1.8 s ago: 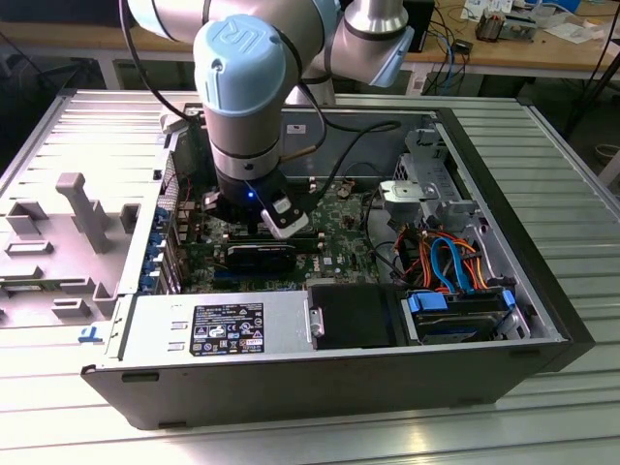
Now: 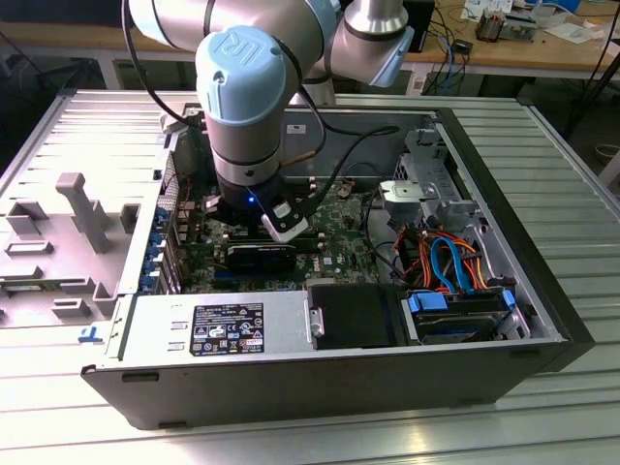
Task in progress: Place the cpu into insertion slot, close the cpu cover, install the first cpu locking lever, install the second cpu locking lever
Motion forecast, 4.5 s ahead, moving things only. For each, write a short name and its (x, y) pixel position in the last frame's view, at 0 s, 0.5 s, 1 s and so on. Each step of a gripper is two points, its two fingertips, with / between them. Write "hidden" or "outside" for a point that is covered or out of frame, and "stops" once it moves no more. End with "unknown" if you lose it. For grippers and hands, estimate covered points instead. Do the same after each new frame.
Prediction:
gripper: (254, 230)/(254, 230) (254, 230)/(254, 230) (255, 227)/(255, 227) (261, 225)/(261, 225) (269, 217)/(268, 217) (273, 219)/(272, 219) (275, 218)/(274, 218) (277, 218)/(276, 218) (278, 218)/(278, 218) (279, 211)/(278, 211)

